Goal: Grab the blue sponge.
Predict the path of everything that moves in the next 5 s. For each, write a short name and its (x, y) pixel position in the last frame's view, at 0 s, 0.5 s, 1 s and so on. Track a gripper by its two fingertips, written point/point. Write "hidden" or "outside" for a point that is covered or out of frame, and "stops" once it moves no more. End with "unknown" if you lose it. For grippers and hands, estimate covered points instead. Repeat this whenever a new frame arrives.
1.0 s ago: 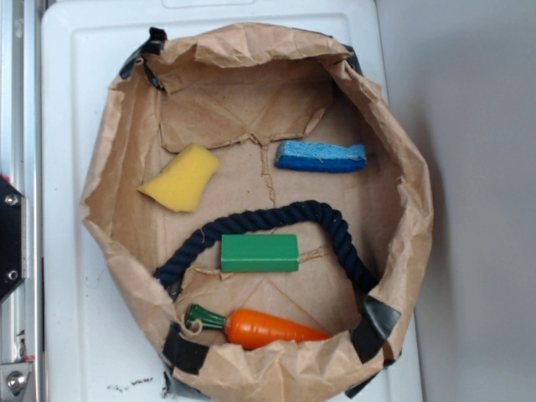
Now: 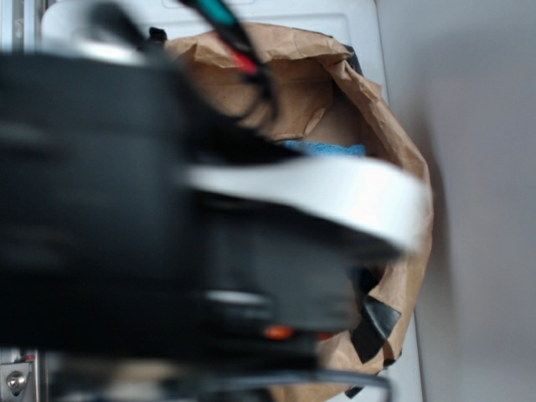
robot's right gripper: (205, 217)/(217, 337) (295, 211)/(301, 317) (296, 210)/(301, 315) (298, 170)/(301, 256) (307, 160)/(312, 235) (335, 153)/(340, 224) (343, 157)/(348, 209) (314, 164)/(314, 235) (310, 114)/(306, 188) (311, 88)/(316, 162) (314, 134)/(316, 203)

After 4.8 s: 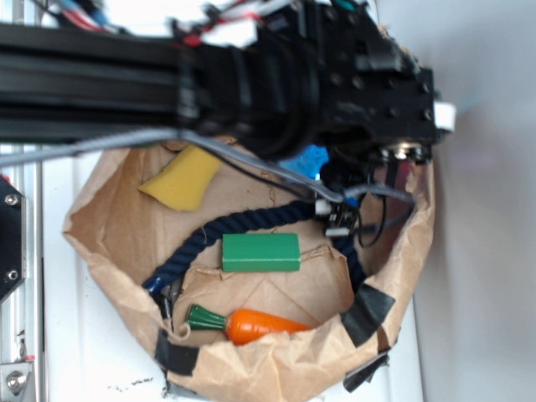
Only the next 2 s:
blue sponge: (321, 162) (317, 167) (317, 168) (318, 171) (319, 175)
robot's right gripper: (316, 114)/(320, 184) (309, 145)/(309, 213) (306, 146)/(305, 214) (316, 162)/(317, 216) (316, 168)/(317, 212)

